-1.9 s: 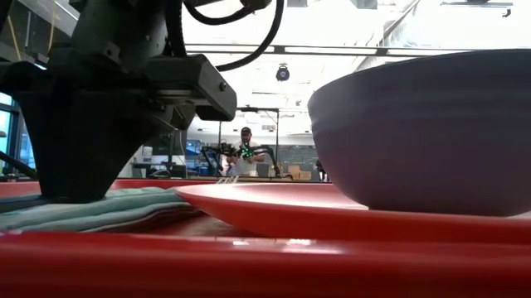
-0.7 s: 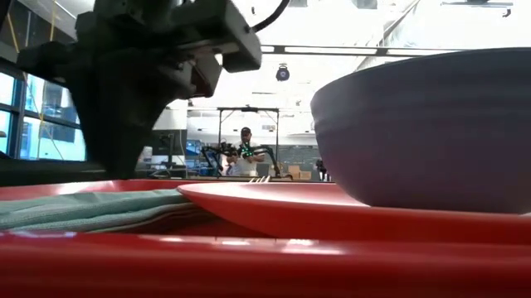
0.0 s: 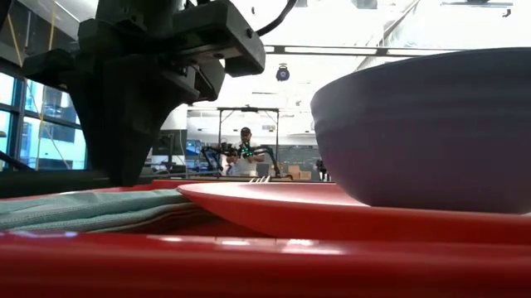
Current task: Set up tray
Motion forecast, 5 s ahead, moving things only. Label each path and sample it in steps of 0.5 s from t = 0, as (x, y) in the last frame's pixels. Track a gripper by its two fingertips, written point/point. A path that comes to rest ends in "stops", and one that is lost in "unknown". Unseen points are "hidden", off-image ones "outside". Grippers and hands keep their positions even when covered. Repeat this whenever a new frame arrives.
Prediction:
dark grey knife: (62, 181) (69, 191) (75, 199) stops
robot's left gripper: (111, 181)/(123, 182) (106, 181)/(140, 183) (99, 107)/(119, 109) (112, 96)/(127, 104) (78, 114)/(89, 119) (58, 135)/(68, 139) (53, 157)/(69, 165) (45, 171)/(62, 182) (45, 182)/(65, 192) (49, 186)/(68, 192) (62, 189)/(63, 190)

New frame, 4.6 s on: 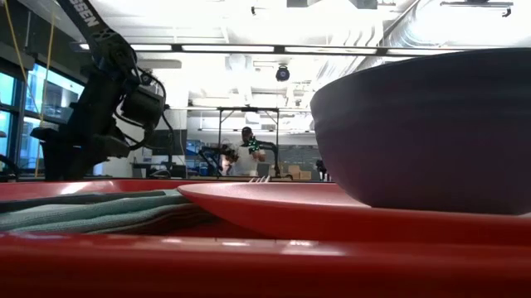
teal-handled spoon: hidden hidden hidden (86, 84) (83, 109) (79, 135) (77, 158) (82, 173) (86, 187) (88, 191) (89, 193)
robot's left gripper: (52, 187)/(68, 192) (62, 190)/(64, 190) (117, 153)/(119, 153) (114, 89)/(115, 89) (53, 73)/(55, 72) (80, 138)/(83, 136) (112, 158)/(115, 157) (118, 169)/(122, 168) (114, 194)/(118, 194) (110, 197)/(142, 190) (131, 179)/(157, 173)

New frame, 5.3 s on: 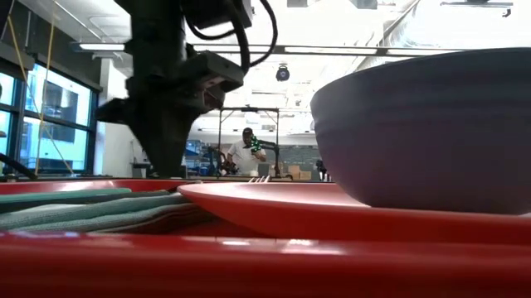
dark grey knife: (75, 199) (75, 199) (75, 199) (73, 200) (67, 202) (58, 203) (38, 199) (43, 198) stops
teal-handled spoon: (90, 194) (90, 194) (90, 194) (89, 194) (83, 194) (74, 193) (52, 190) (56, 191) stops
folded green napkin: (100, 214) (100, 214) (100, 214) (100, 214) (101, 214) (97, 214) (76, 211) (71, 210) stops
red tray: (269, 242) (269, 242) (269, 242) (269, 242) (269, 242) (267, 241) (257, 239) stops
red plate: (386, 213) (386, 213) (386, 213) (386, 213) (386, 213) (380, 212) (355, 211) (348, 210) stops
grey-purple bowl: (446, 129) (446, 129) (446, 129) (446, 129) (446, 129) (441, 129) (414, 131) (406, 132) stops
metal fork: (249, 184) (249, 184) (249, 184) (247, 184) (238, 184) (223, 184) (185, 184) (190, 183) stops
robot's left gripper: (164, 176)/(174, 174) (188, 175)/(192, 174) (181, 181)/(192, 179) (171, 186)/(188, 186) (182, 198)/(193, 198) (152, 198)/(155, 198) (118, 192)/(120, 193) (146, 166)/(153, 167) (169, 115)/(181, 112) (156, 32)/(163, 26) outside

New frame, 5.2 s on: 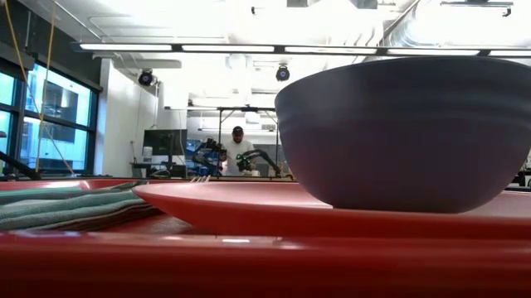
robot's left gripper: outside (108, 1)/outside outside outside outside outside (128, 18)/(117, 7) (145, 51)/(138, 45) (147, 74)/(142, 69) (148, 77)/(145, 77) (147, 85)/(144, 85)
robot's right gripper: outside outside outside outside outside outside outside outside (432, 18)/(420, 32) (428, 38)/(417, 50) (428, 44)/(416, 57)

